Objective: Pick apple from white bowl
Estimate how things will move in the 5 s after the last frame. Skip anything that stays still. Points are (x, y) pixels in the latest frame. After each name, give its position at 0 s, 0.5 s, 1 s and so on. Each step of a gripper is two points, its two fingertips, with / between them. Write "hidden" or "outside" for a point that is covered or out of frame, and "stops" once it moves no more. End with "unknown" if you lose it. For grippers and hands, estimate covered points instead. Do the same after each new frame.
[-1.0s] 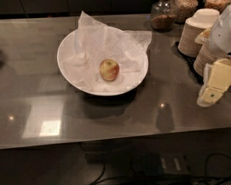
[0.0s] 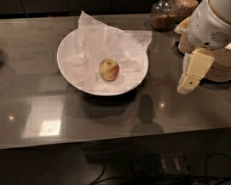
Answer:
robot gripper with cream fingers: (183, 90)/(176, 30) (165, 81)/(156, 24) (157, 77)/(147, 23) (142, 79)/(136, 28) (127, 79)/(123, 33) (119, 78)/(116, 37) (114, 78)/(112, 43) (113, 79)/(111, 44) (113, 81)/(110, 48) (110, 81)/(107, 54) (109, 82)/(105, 57)

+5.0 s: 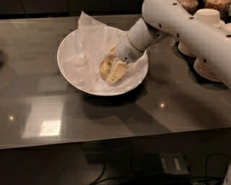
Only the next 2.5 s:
red-yellow apple: (109, 70) (109, 70) (109, 70) (110, 67) (112, 59) (113, 49)
robot gripper with cream fingers: (109, 82)/(105, 57) (108, 81)/(105, 58) (107, 79)/(105, 59) (107, 77)/(105, 57) (109, 70)/(107, 48) (112, 61)/(109, 37)

